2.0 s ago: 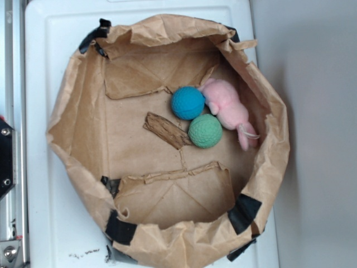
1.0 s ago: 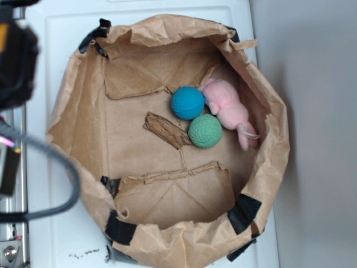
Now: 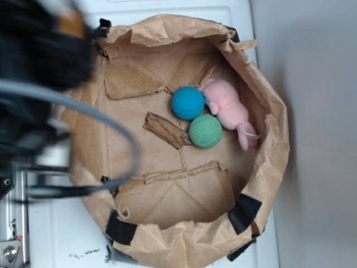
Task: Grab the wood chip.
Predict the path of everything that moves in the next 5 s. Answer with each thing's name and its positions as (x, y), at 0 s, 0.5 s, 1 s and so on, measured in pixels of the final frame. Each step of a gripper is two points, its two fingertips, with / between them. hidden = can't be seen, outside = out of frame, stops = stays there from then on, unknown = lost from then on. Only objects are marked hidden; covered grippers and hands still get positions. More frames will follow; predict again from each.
black robot gripper: (56, 152)/(64, 84) (168, 114)/(186, 60) (211, 90)/(226, 39) (184, 124)/(197, 70) (158, 157)/(168, 100) (131, 190)/(140, 131) (132, 185)/(143, 126) (141, 161)/(159, 104) (145, 152)/(165, 97) (156, 151)/(173, 96) (162, 157)/(179, 101)

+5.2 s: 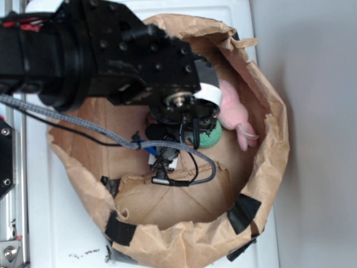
blue ball: hidden hidden hidden hidden hidden (188, 103) (190, 102) (192, 102) (194, 102) (200, 104) (200, 104)
green ball: (205, 131) (204, 131) (204, 131) (203, 132) (203, 132) (203, 132) (205, 132) (207, 132) (209, 132) (215, 134) (216, 135)
pink plush bunny: (229, 109) (228, 110) (228, 110) (228, 110) (228, 110) (228, 110) (229, 109) (230, 108) (231, 107) (234, 105) (235, 104)
black robot gripper: (165, 160)/(181, 104) (166, 158)/(180, 108) (168, 149)/(176, 120) (165, 138)/(168, 128) (152, 141)/(158, 119) (134, 153)/(148, 104) (143, 156)/(155, 106) (152, 160)/(162, 108) (160, 162)/(168, 111) (164, 147)/(167, 128) (163, 145)/(166, 132)

